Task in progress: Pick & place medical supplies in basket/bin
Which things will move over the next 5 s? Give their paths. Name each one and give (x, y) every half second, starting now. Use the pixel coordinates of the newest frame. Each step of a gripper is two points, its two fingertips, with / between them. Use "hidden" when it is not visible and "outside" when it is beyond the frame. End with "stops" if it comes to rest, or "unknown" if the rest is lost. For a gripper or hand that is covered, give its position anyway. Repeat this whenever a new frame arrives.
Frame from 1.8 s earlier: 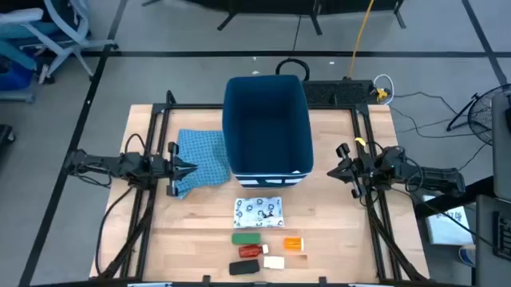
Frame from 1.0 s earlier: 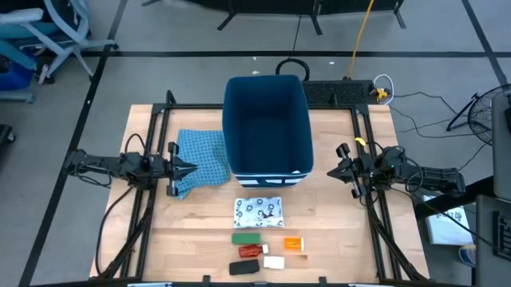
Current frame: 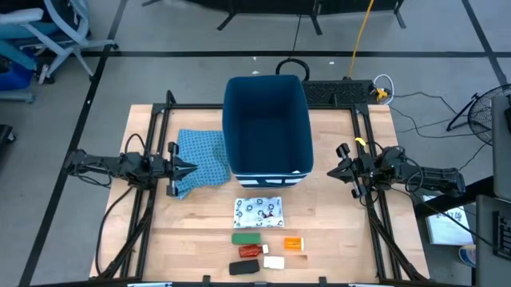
robot's left gripper: (197, 166)/(197, 169) (197, 166)/(197, 169) (197, 166)/(197, 169) (197, 166)/(197, 169) (195, 165)/(195, 167) (193, 163)/(193, 165) (207, 170)/(207, 173) (235, 203)/(235, 206) (239, 227)/(239, 230) (244, 233)/(241, 249) (242, 234)/(239, 248)

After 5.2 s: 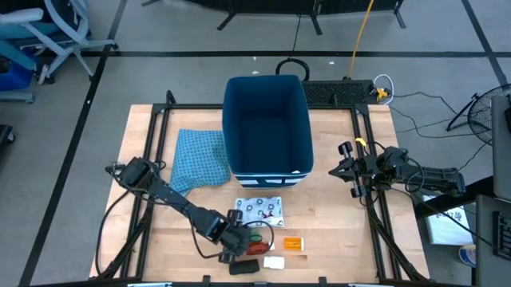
green bandage roll: (248, 238) (248, 236) (234, 216) (204, 172) (188, 156) (192, 151) (240, 107) (277, 103) (281, 130) (277, 132) (274, 136)
robot's left gripper: (242, 235)/(240, 245) (243, 235)/(242, 239) (229, 209)/(228, 215) (202, 161)/(202, 168) (194, 159)/(194, 166) (200, 152)/(200, 158) (239, 109)/(240, 115) (269, 107)/(270, 112) (274, 131)/(274, 135) (270, 134)/(271, 138) (267, 138)/(268, 142)

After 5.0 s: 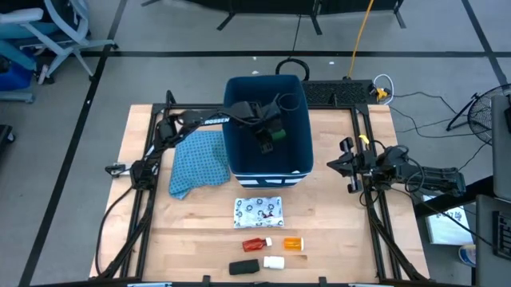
robot's left gripper: (267, 138)/(268, 142) (262, 142)/(263, 146) (262, 142)/(263, 146) (263, 135)/(265, 146) (261, 108)/(266, 127) (233, 98)/(236, 115) (206, 131)/(206, 131) (206, 151)/(206, 151) (207, 157)/(207, 157) (206, 149)/(206, 150) (206, 148)/(206, 149)
robot's right gripper: (327, 165)/(327, 165) (328, 164)/(328, 164) (328, 164)/(328, 164) (328, 164)/(328, 164) (328, 164)/(328, 164) (328, 164)/(328, 164) (328, 164)/(328, 164) (326, 166)/(326, 166) (325, 166)/(325, 166) (336, 160)/(336, 160) (322, 155)/(322, 154)

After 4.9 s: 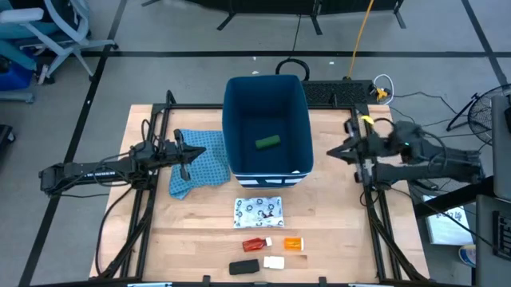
orange pill bottle: (294, 244) (294, 244) (294, 244) (294, 244) (294, 244) (291, 243) (294, 239) (293, 208) (301, 192) (327, 165) (309, 140)
robot's right gripper: (329, 152)/(329, 152) (304, 199)/(299, 182) (294, 248)/(289, 229) (290, 257)/(290, 240) (295, 252)/(294, 236) (292, 248)/(291, 238) (293, 248)/(288, 236) (296, 216)/(293, 203) (299, 199)/(294, 185) (331, 165)/(330, 152) (319, 152)/(319, 140)

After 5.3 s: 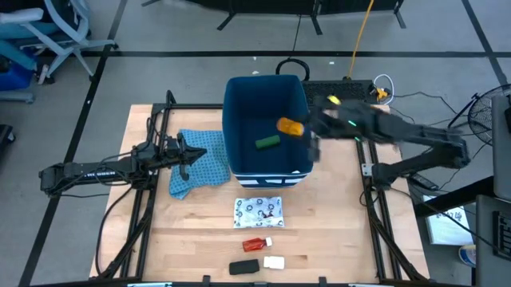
orange pill bottle: (291, 127) (271, 136) (271, 151) (274, 158) stops
robot's right gripper: (289, 132)/(290, 121) (274, 143)/(271, 133) (276, 155)/(273, 148) (280, 164)/(277, 158) (281, 164)/(278, 156) (281, 155)/(277, 143) (286, 143)/(283, 128) (305, 132)/(305, 118) (334, 126)/(334, 126) (335, 151)/(335, 151) (334, 155)/(334, 155)

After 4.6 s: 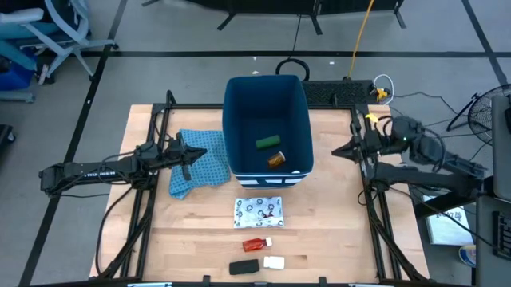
white patterned pouch: (259, 213) (259, 213) (259, 213) (259, 213) (259, 213) (259, 213) (259, 213) (259, 212) (262, 211) (263, 212) (246, 201)
robot's left gripper: (207, 150)/(207, 151) (207, 150)/(207, 151) (207, 151)/(207, 151) (207, 156)/(207, 157) (228, 160)/(228, 161) (257, 213)/(257, 213) (259, 218)/(259, 235) (258, 211)/(258, 229) (258, 217)/(258, 225) (258, 223)/(258, 223) (231, 206)/(231, 206)
robot's right gripper: (335, 151)/(335, 151) (332, 156)/(332, 156) (326, 159)/(326, 159) (326, 159)/(326, 159) (324, 160)/(324, 160) (324, 161)/(324, 161) (323, 162)/(323, 162) stops

